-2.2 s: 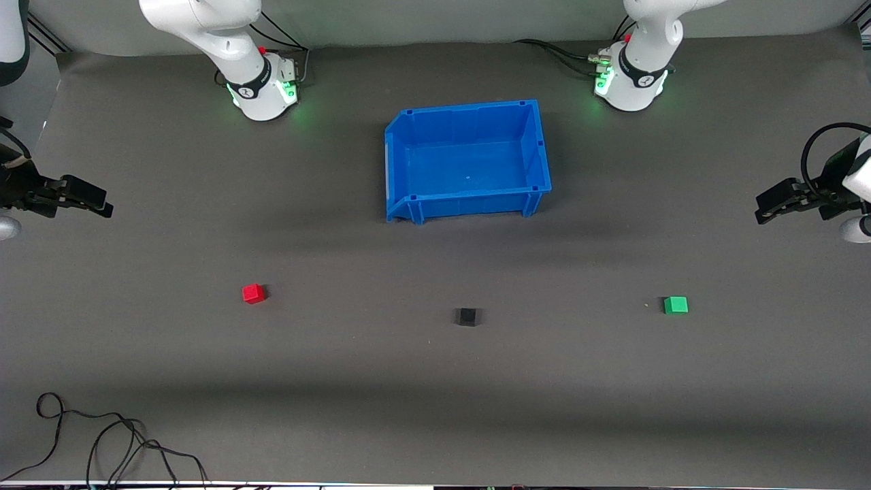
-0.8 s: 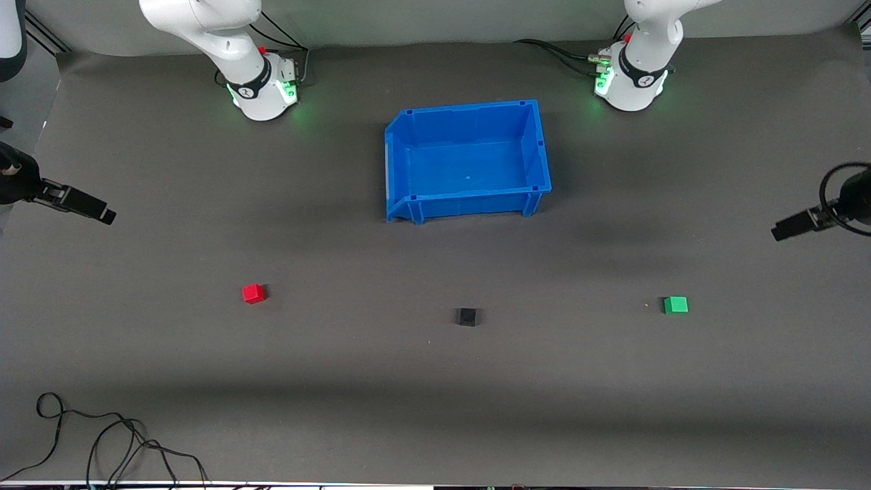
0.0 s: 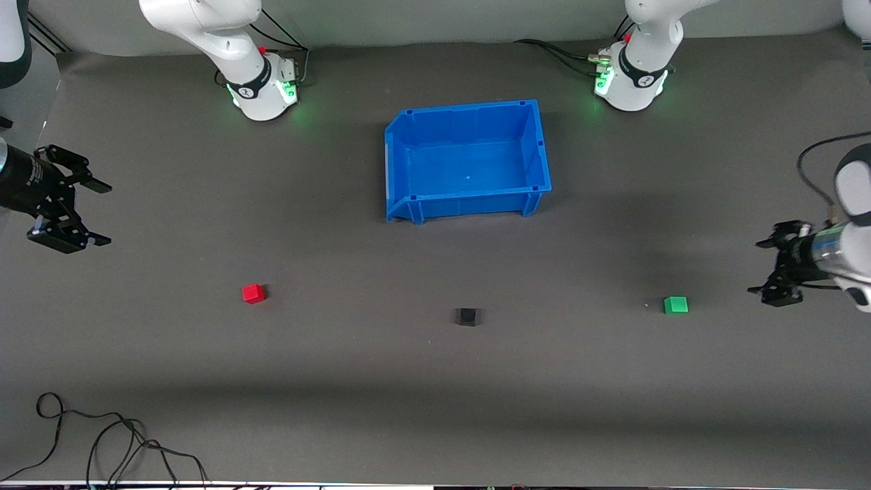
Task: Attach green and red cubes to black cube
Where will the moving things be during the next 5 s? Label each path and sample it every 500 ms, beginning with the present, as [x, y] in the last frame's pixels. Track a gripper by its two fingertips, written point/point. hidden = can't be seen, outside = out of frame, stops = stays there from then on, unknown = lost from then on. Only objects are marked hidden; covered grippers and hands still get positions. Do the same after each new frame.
red cube: [253, 293] [253, 293] [253, 293] [253, 293] [253, 293] [253, 293] [253, 294] [253, 296] [266, 304] [319, 321] [380, 332]
green cube: [675, 305] [675, 305] [675, 305] [675, 305] [675, 305] [675, 305] [679, 307] [683, 308] [667, 309] [611, 312] [547, 310]
robot's left gripper: [753, 290]/[760, 248] [723, 318]/[715, 278] [690, 321]/[684, 285] [689, 318]/[684, 290] [689, 321]/[684, 292] [687, 317]/[684, 297] [686, 315]/[684, 300] [693, 315]/[691, 299] [682, 318]/[679, 301] [620, 321]/[617, 304] [558, 321]/[555, 305]
robot's right gripper: [108, 193]/[107, 241] [131, 210]/[124, 259] [168, 242]/[164, 286] [223, 267]/[222, 304] [240, 275]/[240, 309] [246, 275]/[248, 308] [249, 276]/[251, 305] [251, 287]/[252, 300] [262, 298]/[263, 313] [317, 313]/[317, 330] [382, 328]/[379, 344]

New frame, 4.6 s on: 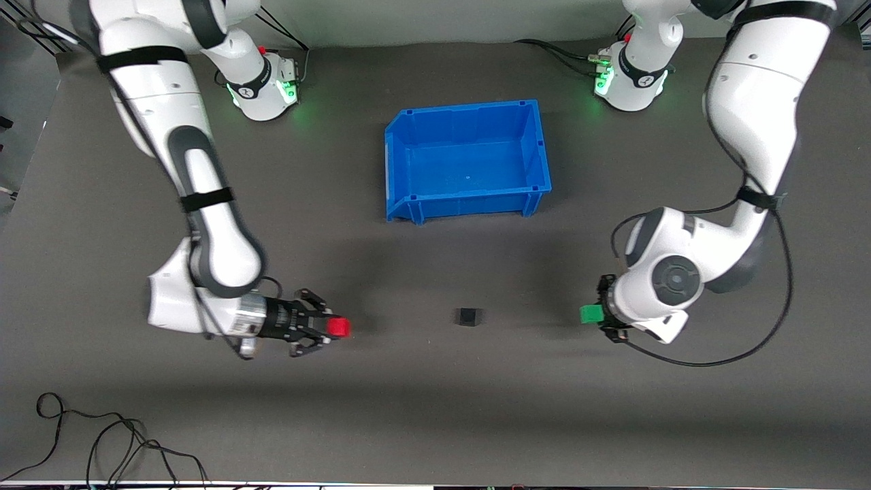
red cube: [338, 327] [396, 333] [427, 326] [445, 319] [452, 314] stops
green cube: [592, 313] [529, 309] [520, 317] [507, 320] [493, 318] stops
robot's left gripper: [603, 323]/[600, 307] [541, 318]/[538, 302] [527, 327]/[524, 311] [517, 329]/[514, 313] [504, 327]/[502, 312] [498, 327]/[496, 312] [498, 329]/[496, 312] [500, 339]/[495, 303] [548, 352]/[541, 311] [628, 326]/[643, 285] [703, 275]/[744, 253]
robot's right gripper: [337, 320]/[336, 336] [396, 327]/[393, 344] [430, 322]/[426, 337] [446, 313]/[443, 328] [454, 307]/[451, 321] [455, 305]/[452, 319] [456, 305]/[454, 320] [457, 295]/[451, 329] [439, 301]/[435, 338] [366, 299]/[368, 340] [253, 267]/[270, 307]

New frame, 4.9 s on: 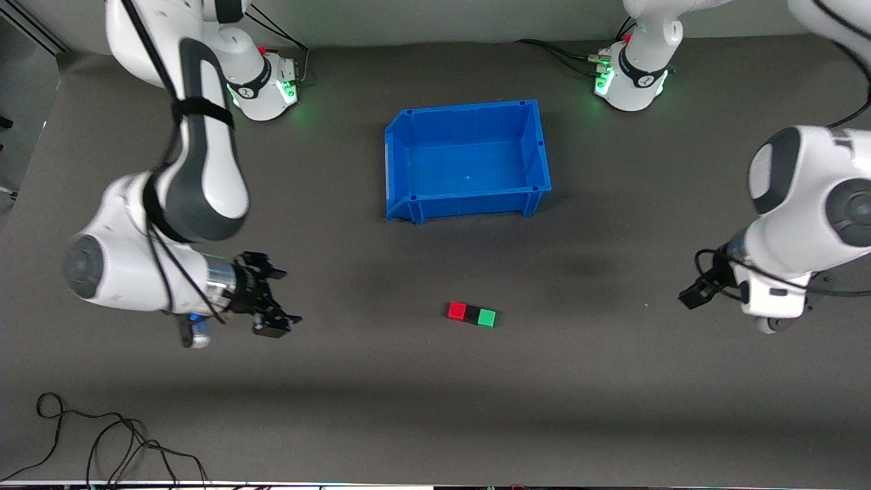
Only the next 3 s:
robot's left gripper: [686, 296]/[720, 266] [749, 240]/[798, 236] [771, 241]/[827, 237] [777, 237]/[835, 231] [783, 217]/[844, 210] [773, 209]/[834, 203] [768, 212]/[828, 207]
robot's right gripper: [283, 277]/[296, 319] [181, 244]/[207, 280] [77, 229]/[114, 249] [41, 223]/[90, 228] [43, 225]/[94, 225] stops

